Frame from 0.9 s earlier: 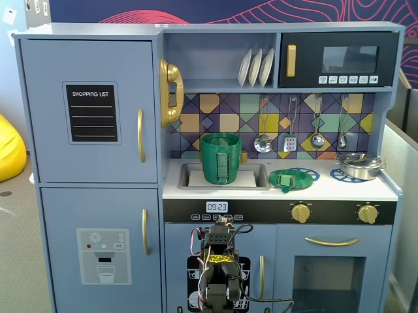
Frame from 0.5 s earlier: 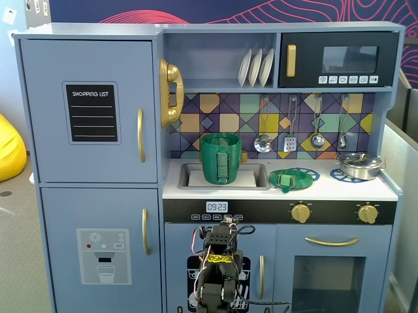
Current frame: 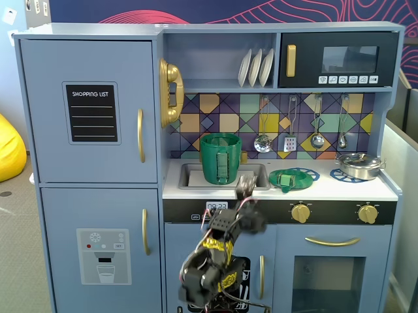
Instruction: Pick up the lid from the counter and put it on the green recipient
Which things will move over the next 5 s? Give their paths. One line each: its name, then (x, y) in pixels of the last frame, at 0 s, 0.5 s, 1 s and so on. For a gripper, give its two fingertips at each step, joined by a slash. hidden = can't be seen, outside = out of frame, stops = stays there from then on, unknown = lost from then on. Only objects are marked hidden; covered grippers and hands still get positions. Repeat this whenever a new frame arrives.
green plastic lid: (291, 179) (291, 179) (291, 179) (289, 175) (279, 151) (249, 134) (225, 129) (220, 136) stops
black robot gripper: (249, 210)/(259, 211) (273, 179)/(291, 181) (281, 177)/(297, 179) (281, 173)/(292, 174) (271, 149)/(282, 150) (243, 133)/(254, 134) (222, 130)/(233, 130) (218, 136)/(229, 136) (216, 139)/(232, 139) (217, 138)/(235, 137) (217, 175)/(232, 175)

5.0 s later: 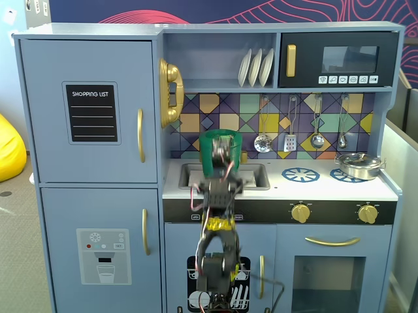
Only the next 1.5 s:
black robot gripper: (217, 175)/(232, 175) (227, 229)/(233, 229) (224, 234)/(228, 234) (220, 238)/(224, 238)

